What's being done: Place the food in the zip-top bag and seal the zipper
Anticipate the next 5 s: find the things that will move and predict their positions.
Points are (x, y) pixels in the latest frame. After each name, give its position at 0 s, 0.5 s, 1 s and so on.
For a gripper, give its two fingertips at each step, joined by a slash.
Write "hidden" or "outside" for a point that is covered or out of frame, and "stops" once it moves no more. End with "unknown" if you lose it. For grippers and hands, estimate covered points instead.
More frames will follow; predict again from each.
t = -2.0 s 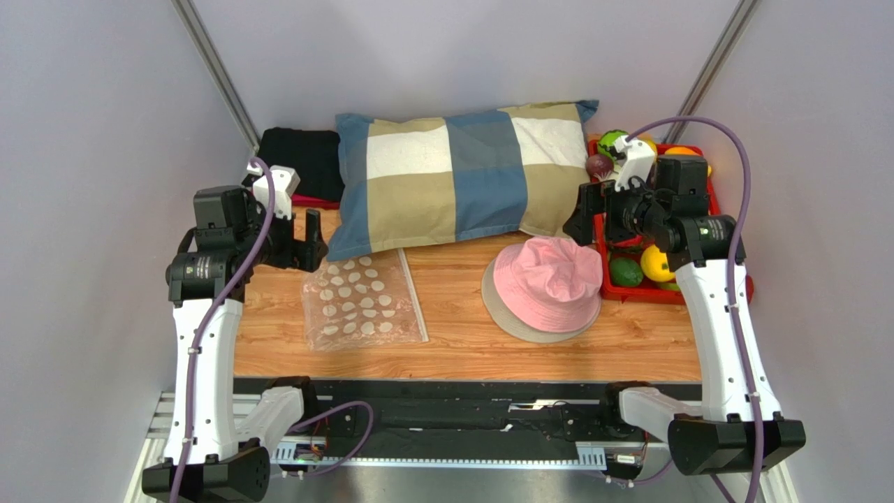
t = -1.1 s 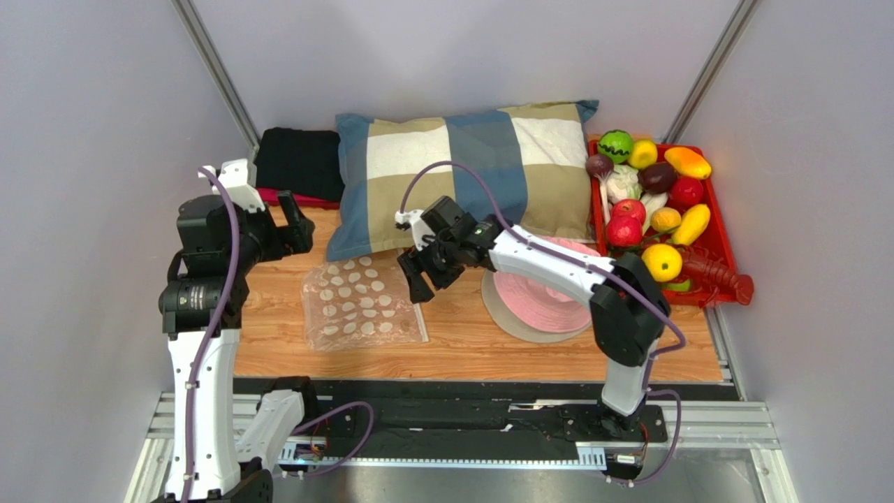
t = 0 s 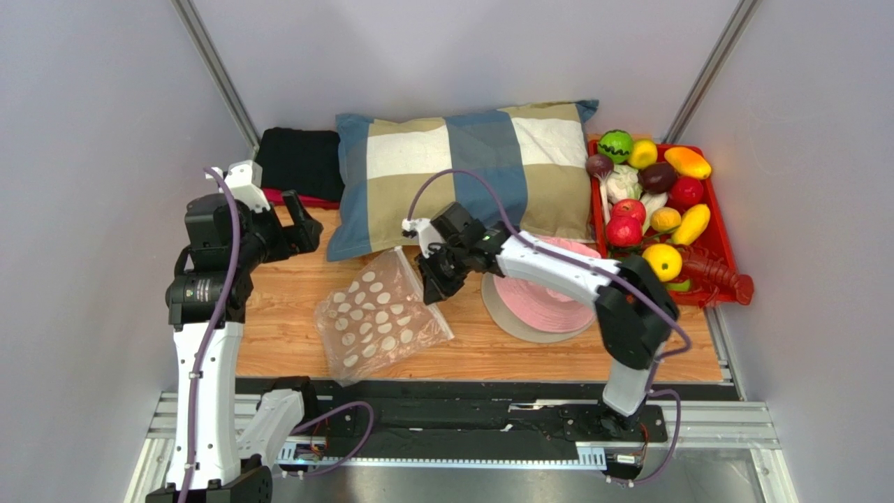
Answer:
clear dotted zip-top bag: (380, 316) (401, 240) (414, 298) (424, 322) (422, 322) (423, 317) (427, 305) (433, 295) (433, 295) (427, 287) (428, 276)
robot's left gripper: (279, 233)/(320, 224) (285, 207)/(327, 213) (338, 232)/(364, 251) (404, 272)/(421, 297) (419, 300)/(432, 322) (423, 308)/(423, 308) (409, 287)/(409, 287) (426, 276)/(426, 276) (383, 260)/(383, 260) (383, 263)/(383, 263) (404, 258)/(404, 258)
robot's right gripper: (425, 302)/(425, 302) (450, 270)/(450, 270) (464, 301)/(464, 301) (459, 307)/(459, 307) (447, 301)/(447, 301) (460, 313)/(460, 313) (487, 327)/(471, 303) (447, 329)/(429, 284) (465, 316)/(465, 316) (476, 320)/(470, 304) (470, 312)/(469, 267)

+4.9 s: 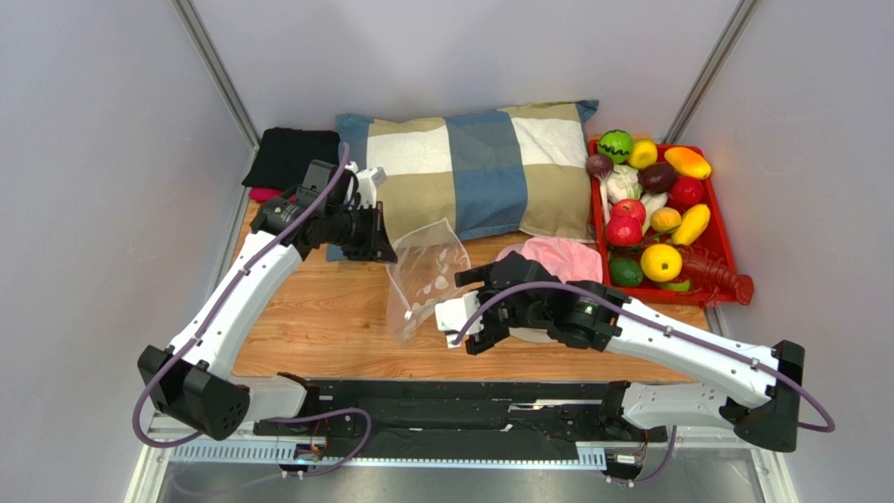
clear dotted zip-top bag: (426, 277) (439, 275) (444, 272) (444, 271) (442, 271) (441, 271) (441, 271) (441, 271) (443, 276) (447, 284) (450, 296)
round yellow fruit: (661, 263) (661, 263) (661, 263) (661, 263) (661, 263) (662, 263) (662, 260) (656, 235) (555, 221) (497, 249) (440, 305)
robot's left gripper: (397, 259)/(397, 259) (434, 253)/(434, 253) (437, 249)/(437, 249) (438, 248)/(438, 248) (440, 248)/(440, 248) (441, 248)/(441, 248) (441, 248)/(441, 248) (441, 248)/(441, 248) (443, 249)/(443, 249) (452, 249)/(452, 249) (447, 257)/(447, 257)
robot's right gripper: (472, 320)/(466, 279) (531, 214)/(567, 185) (620, 209)/(657, 204) (641, 269)/(682, 255) (648, 268)/(690, 259) (647, 263)/(687, 258) (649, 263)/(679, 260) (652, 235)/(683, 232) (529, 230)/(548, 211) (465, 262)/(476, 237) (467, 294)/(480, 256)

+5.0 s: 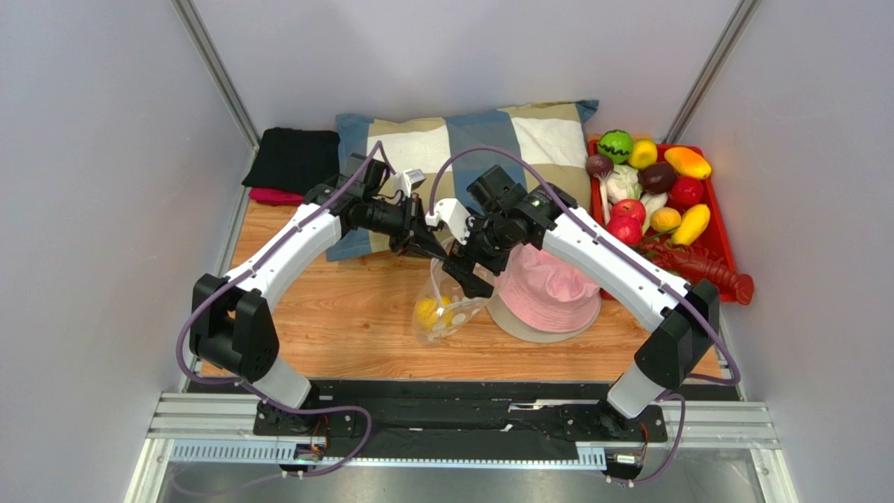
clear dotted zip-top bag: (450, 298) (439, 285) (448, 279) (448, 277) (448, 277) (448, 277) (448, 277) (448, 278) (443, 284) (446, 278) (455, 278)
round yellow fruit: (436, 312) (419, 297) (418, 296) (418, 296) (418, 296) (418, 296) (418, 296) (418, 296) (412, 296) (412, 296) (436, 305)
red apple: (624, 231) (624, 231) (624, 231) (624, 231) (624, 231) (624, 231) (578, 183) (477, 243) (447, 288) (444, 274) (454, 275)
robot's left gripper: (446, 256)/(446, 256) (437, 251)/(437, 251) (444, 253)/(444, 253) (445, 251)/(445, 251) (445, 252)/(445, 252) (445, 252)/(445, 252) (445, 252)/(445, 252) (447, 253)/(447, 253) (447, 253)/(447, 253) (447, 253)/(447, 253) (428, 251)/(428, 251)
robot's right gripper: (469, 295)/(481, 258) (482, 298)/(493, 260) (569, 220)/(603, 200) (624, 214)/(663, 218) (612, 222)/(649, 233) (606, 229)/(637, 239) (580, 186)/(610, 186) (469, 267)/(484, 237) (466, 281)/(485, 245) (495, 272)/(520, 257) (500, 271)/(500, 271)

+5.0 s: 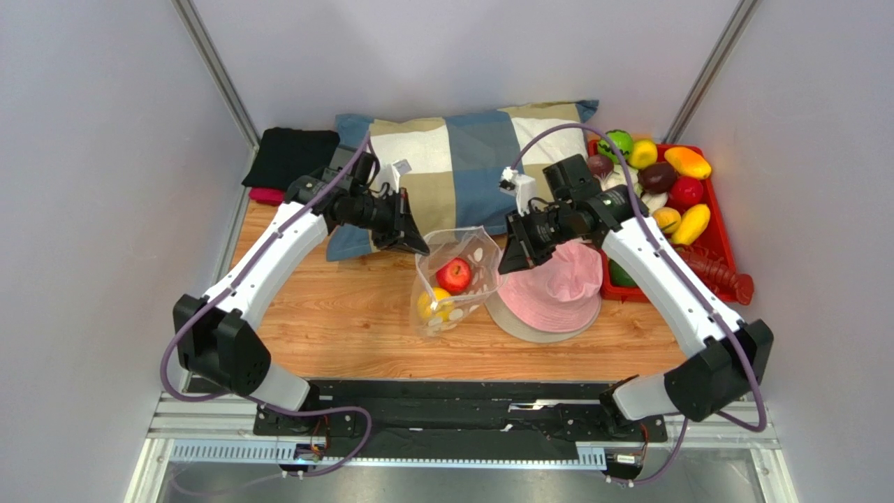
dark green avocado: (626, 271) (626, 271) (626, 271) (626, 271) (626, 271) (626, 271) (626, 271) (627, 269) (594, 229) (489, 226) (469, 261)
robot's right gripper: (500, 271)/(500, 271) (508, 270)/(510, 268) (566, 202)/(591, 195) (597, 199)/(621, 195) (625, 237)/(651, 230) (610, 270)/(639, 267) (614, 272)/(644, 271) (620, 270)/(640, 270) (604, 235)/(624, 234) (484, 233)/(495, 215) (464, 262)/(483, 227)

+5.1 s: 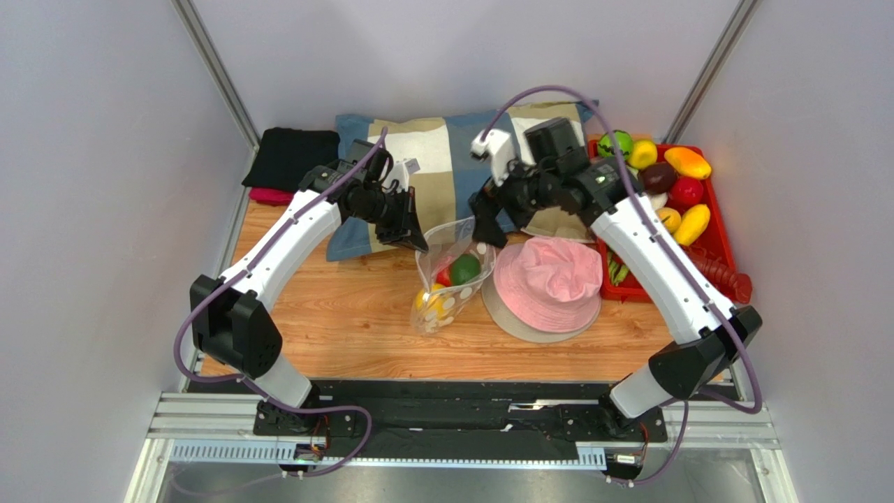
green onion: hidden (608, 218) (608, 218) (608, 218) (608, 218) (609, 218) (610, 219) (610, 221) (610, 221) (609, 213) (600, 186)
robot's right gripper: (476, 237)/(500, 205) (591, 176)/(620, 171) (598, 196)/(620, 195) (603, 234)/(635, 228) (605, 251)/(633, 245) (616, 245)/(616, 245) (613, 234)/(615, 233) (609, 244)/(634, 234) (620, 251)/(629, 246) (622, 236)/(622, 236) (616, 210)/(617, 210)

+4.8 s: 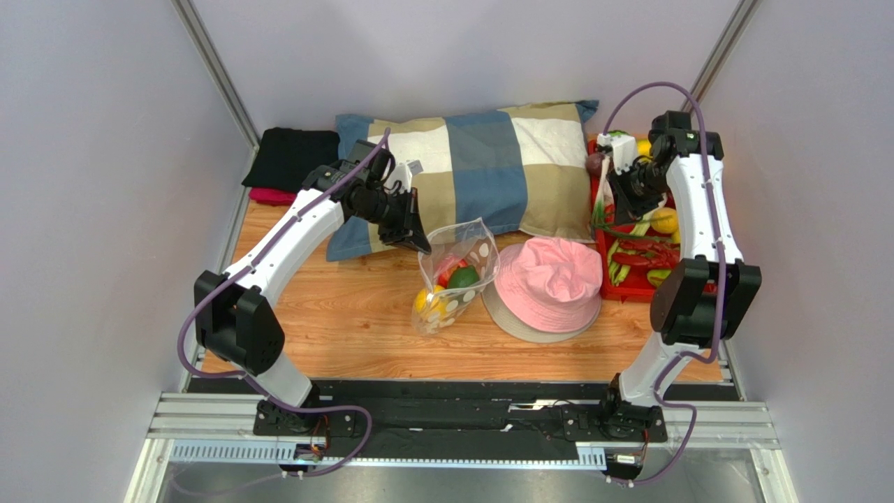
green onion: (608, 204) (591, 165) (510, 187) (484, 229) (466, 257) (461, 273) (462, 279) (462, 279) (462, 279) (461, 277) (466, 273)
purple onion: (598, 163) (609, 184) (612, 190) (612, 190) (612, 190) (612, 190) hidden (612, 190) stops
robot's right gripper: (618, 222)/(619, 222) (607, 186)/(608, 186) (550, 235)/(550, 234) (519, 246)/(519, 245) (504, 246)/(503, 245) (511, 268)/(491, 235) (491, 272)/(481, 223) (411, 280)/(408, 243) (399, 283)/(400, 251) (405, 272)/(405, 272) (410, 258)/(410, 258)

